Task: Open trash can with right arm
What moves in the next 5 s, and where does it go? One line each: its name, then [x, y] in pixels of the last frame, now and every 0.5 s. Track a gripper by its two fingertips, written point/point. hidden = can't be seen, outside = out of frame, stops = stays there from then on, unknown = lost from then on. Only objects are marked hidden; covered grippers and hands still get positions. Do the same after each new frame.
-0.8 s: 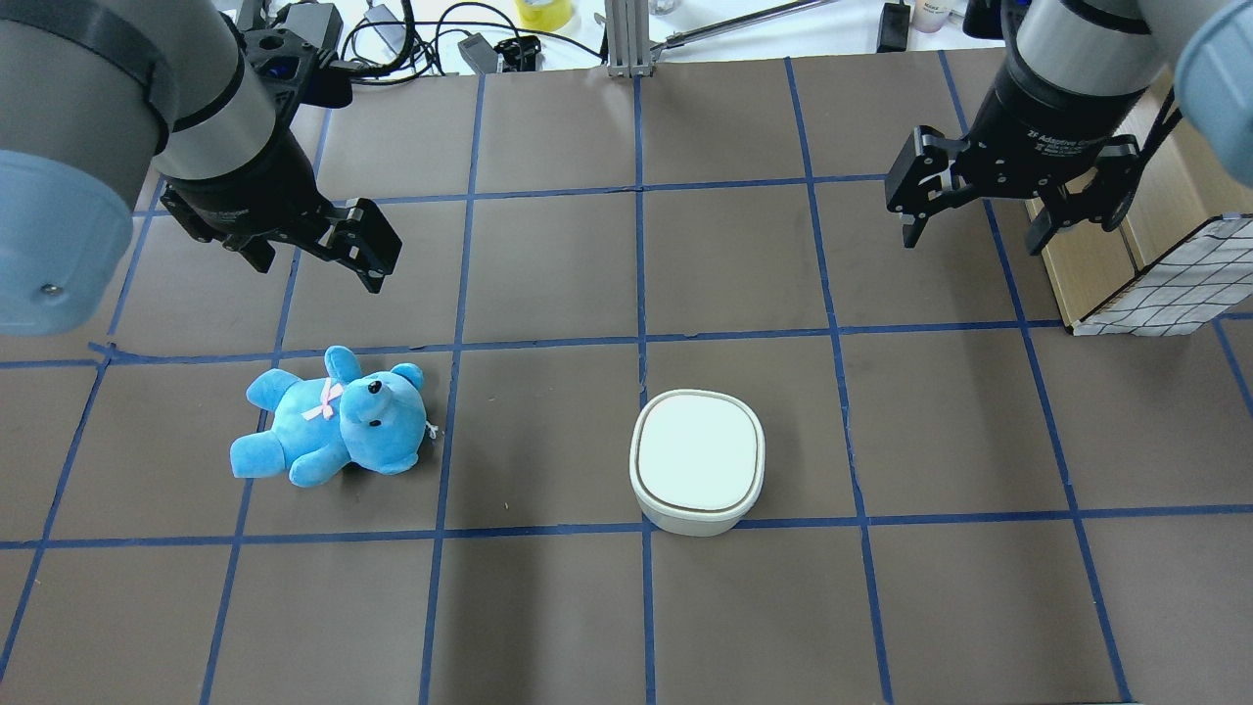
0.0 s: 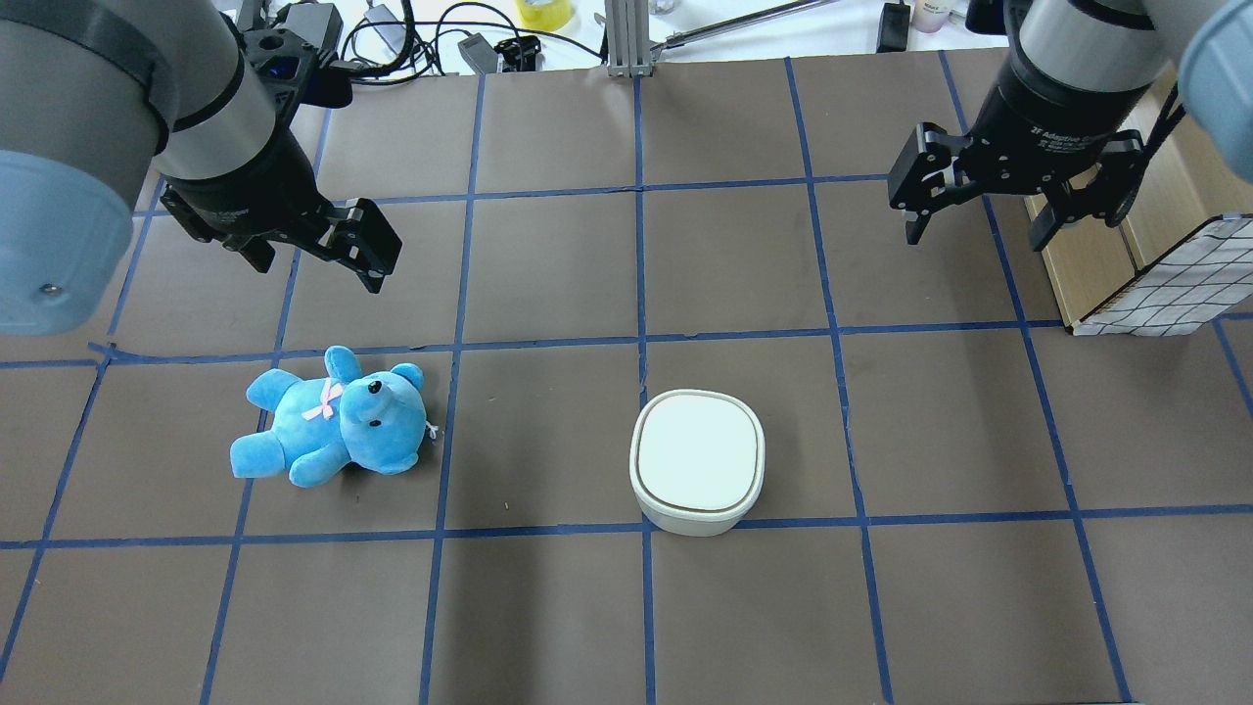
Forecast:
robot's right gripper: [916, 235]/[1031, 242] [918, 235]/[1032, 242] [918, 239]/[1033, 246] [917, 240]/[1032, 248] [917, 240]/[1032, 247] [917, 240]/[1031, 247] [916, 240]/[1031, 248] [917, 242]/[1028, 249] [923, 248]/[1008, 254] [938, 273]/[939, 273] [860, 327]/[860, 327]

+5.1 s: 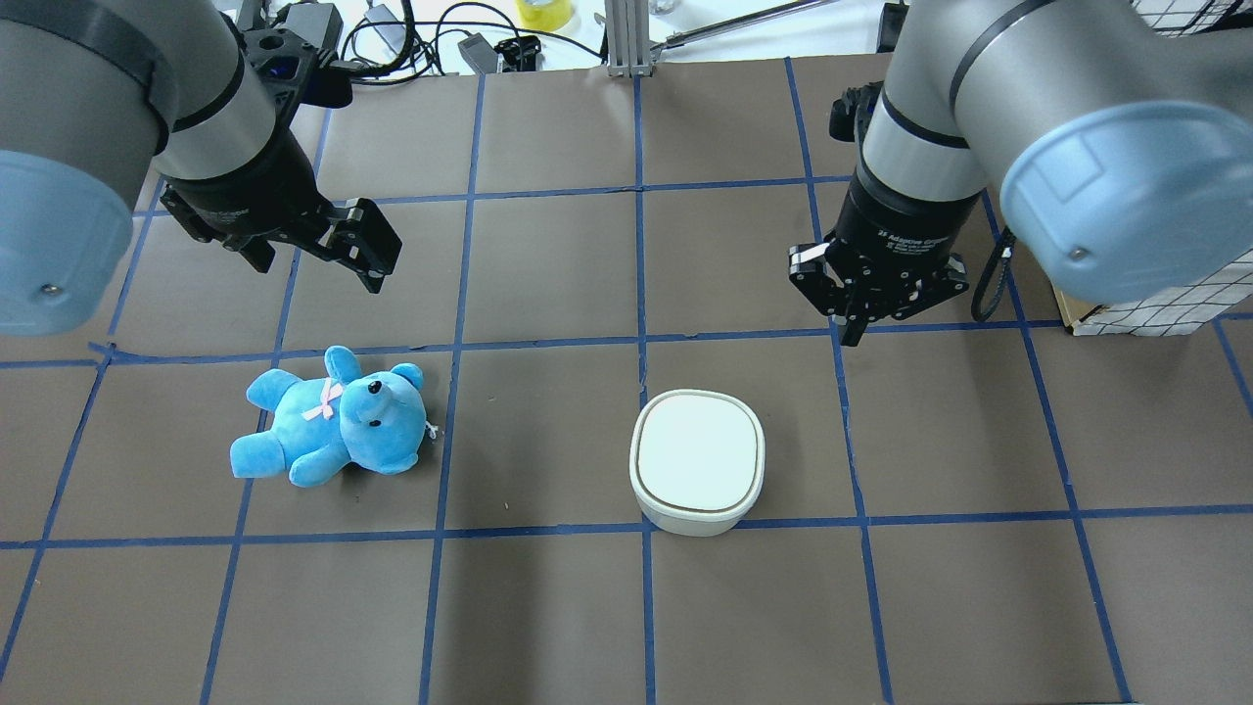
robot's right gripper: [849, 336]/[849, 336] [790, 392]/[790, 392] [763, 427]/[763, 427] [742, 438]/[743, 438] [743, 447]/[743, 447] [746, 460]/[747, 460] [738, 419]/[740, 419] [739, 338]/[791, 341] [819, 255]/[925, 257] [868, 233]/[976, 231] [882, 226]/[990, 228]

